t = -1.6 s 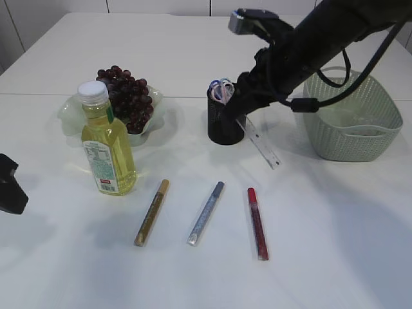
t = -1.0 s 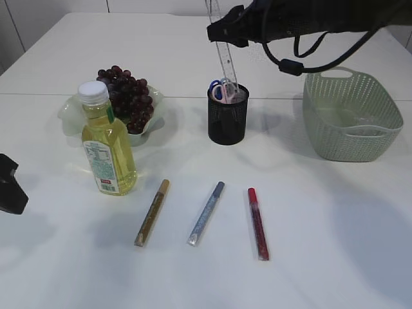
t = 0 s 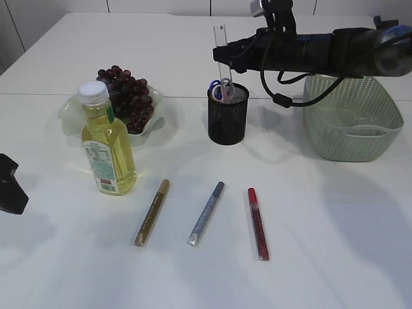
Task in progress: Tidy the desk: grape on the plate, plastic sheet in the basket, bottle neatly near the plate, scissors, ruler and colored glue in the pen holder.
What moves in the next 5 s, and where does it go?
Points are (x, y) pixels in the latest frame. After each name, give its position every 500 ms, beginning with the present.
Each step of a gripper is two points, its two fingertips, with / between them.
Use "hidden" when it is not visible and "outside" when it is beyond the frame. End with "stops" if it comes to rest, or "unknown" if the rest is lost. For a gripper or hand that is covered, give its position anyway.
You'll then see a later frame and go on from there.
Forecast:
clear plastic ruler: (224, 70) (225, 89) (225, 101) stops
red glitter glue pen: (258, 224) (258, 224) (258, 224) (258, 224) (258, 224) (258, 224) (258, 224) (258, 224) (259, 223) (260, 168) (253, 85)
robot's left gripper: outside/(20, 206) outside/(20, 207) outside/(20, 207) outside/(21, 205) outside/(22, 204) outside/(25, 203) outside/(27, 199) outside/(29, 193) outside/(29, 193) outside/(30, 193) (3, 206)/(34, 203)
robot's right gripper: (214, 54)/(226, 49) (220, 48)/(234, 46) (273, 59)/(293, 57) (274, 109)/(297, 107) (262, 185)/(286, 184) (248, 207)/(271, 208) (242, 216)/(264, 216) (241, 215)/(263, 215) (251, 214)/(256, 214) (251, 182)/(255, 181) (248, 63)/(251, 64)

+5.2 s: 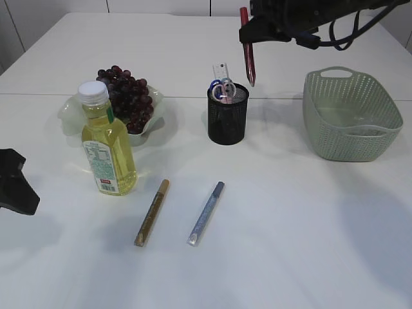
red glitter glue pen: (248, 47) (236, 53) (229, 97) (225, 111) (225, 111) hidden hidden hidden hidden hidden hidden
robot's left gripper: (1, 210)/(33, 207) outside/(30, 212) outside/(22, 213) outside/(23, 212) outside/(27, 203) outside/(31, 193) outside/(31, 193) (0, 192)/(31, 191) stops
robot's right gripper: (242, 37)/(246, 37) (232, 42)/(234, 42) (223, 58)/(231, 56) (223, 54)/(237, 52) (244, 50)/(267, 53) (210, 106)/(236, 107) (197, 160)/(221, 166) (196, 184)/(217, 190) (197, 193)/(219, 199) (198, 195)/(218, 201) (199, 200)/(217, 205)

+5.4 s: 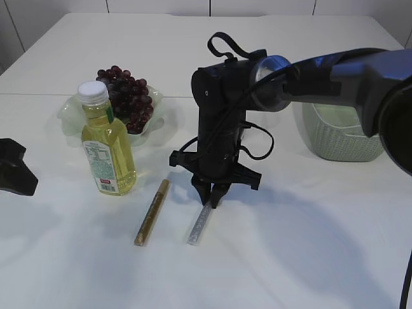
silver glitter glue pen: (205, 213) (210, 202) (236, 142) (229, 85) (228, 61) (233, 87) (234, 108) stops
robot's left gripper: (1, 189)/(32, 188) (1, 189)/(32, 187) (1, 189)/(32, 188) outside/(27, 199) outside/(28, 200) outside/(29, 200) outside/(29, 200) (2, 200)/(33, 197) (13, 202)/(44, 202) (79, 141)/(109, 145) (139, 142)/(166, 146)
robot's right gripper: (205, 202)/(212, 204) (205, 196)/(211, 197) (229, 134)/(235, 135) (218, 62)/(221, 64) (225, 38)/(228, 38) (225, 55)/(231, 54) (219, 54)/(232, 53) (265, 76)/(281, 77) (310, 98)/(331, 98) (331, 87)/(354, 86) (354, 74)/(380, 73)

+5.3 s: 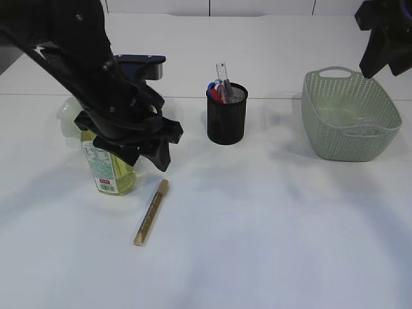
gold glitter glue pen: (152, 212) (152, 212) (152, 212) (152, 212) (152, 212) (152, 213) (152, 213) (152, 213) (152, 210) (169, 186) (214, 115)
robot's left gripper: (143, 161)/(169, 166) (151, 177)/(176, 181) (151, 194)/(176, 197) (149, 209)/(174, 212) (153, 210)/(170, 212) (151, 210)/(168, 212) (154, 210)/(165, 212) (156, 210)/(163, 211) (154, 209)/(159, 210) (172, 185)/(177, 186) (241, 101)/(247, 102)

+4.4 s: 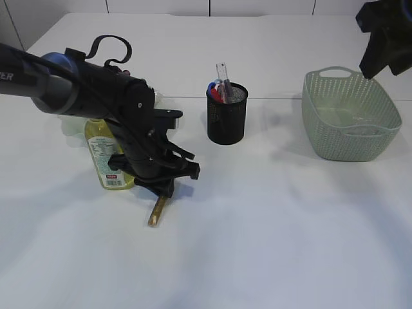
gold glitter glue pen: (164, 195) (209, 124) (246, 63) (253, 43) (247, 55) (238, 56) (232, 68) (225, 89) (222, 110) stops
robot's left gripper: (167, 192)/(173, 193) (235, 113)/(240, 113) (254, 58)/(259, 58) (264, 47)/(269, 48) (251, 48)/(257, 49) (246, 55)/(251, 56) (244, 58)/(249, 59) (234, 56)/(245, 58) (236, 58)/(248, 61) (240, 46)/(253, 48) (212, 31)/(227, 33)

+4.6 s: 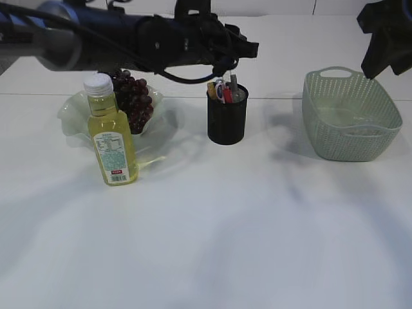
robot's left gripper: (238, 40)/(251, 42) (194, 26)/(211, 29) (43, 27)/(66, 25) outside outside outside outside stops
robot's right gripper: (368, 72)/(393, 69) (368, 72)/(393, 69) (372, 78)/(399, 73) (403, 68)/outside outside outside outside outside stops

